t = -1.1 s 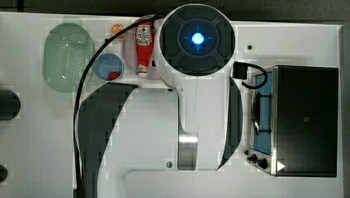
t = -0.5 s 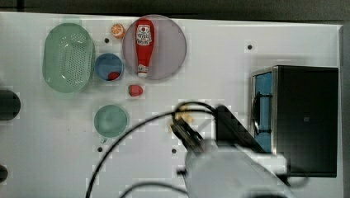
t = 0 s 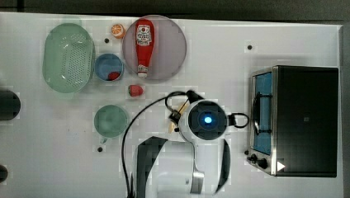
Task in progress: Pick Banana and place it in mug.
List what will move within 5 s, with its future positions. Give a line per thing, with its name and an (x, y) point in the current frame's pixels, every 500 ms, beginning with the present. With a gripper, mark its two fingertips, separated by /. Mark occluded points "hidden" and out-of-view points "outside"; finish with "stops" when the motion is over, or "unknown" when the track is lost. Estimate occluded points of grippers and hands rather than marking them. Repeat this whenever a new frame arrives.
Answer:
gripper: (203, 138)/(180, 122) (196, 128)/(173, 123) (194, 125)/(172, 122) (187, 121)/(176, 120) (191, 121)/(181, 120) (197, 124)/(185, 121) (186, 113)/(170, 111) (129, 134)/(117, 131) (98, 136)/(86, 132) (109, 124)/(99, 119) (119, 136)/(101, 125)

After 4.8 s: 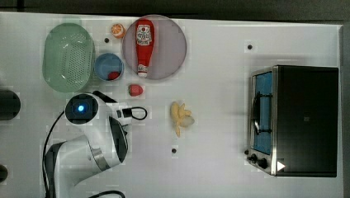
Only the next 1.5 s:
gripper: (120, 133)/(105, 124) (115, 133)/(94, 120) (129, 119)/(106, 101) (168, 125)/(145, 94)

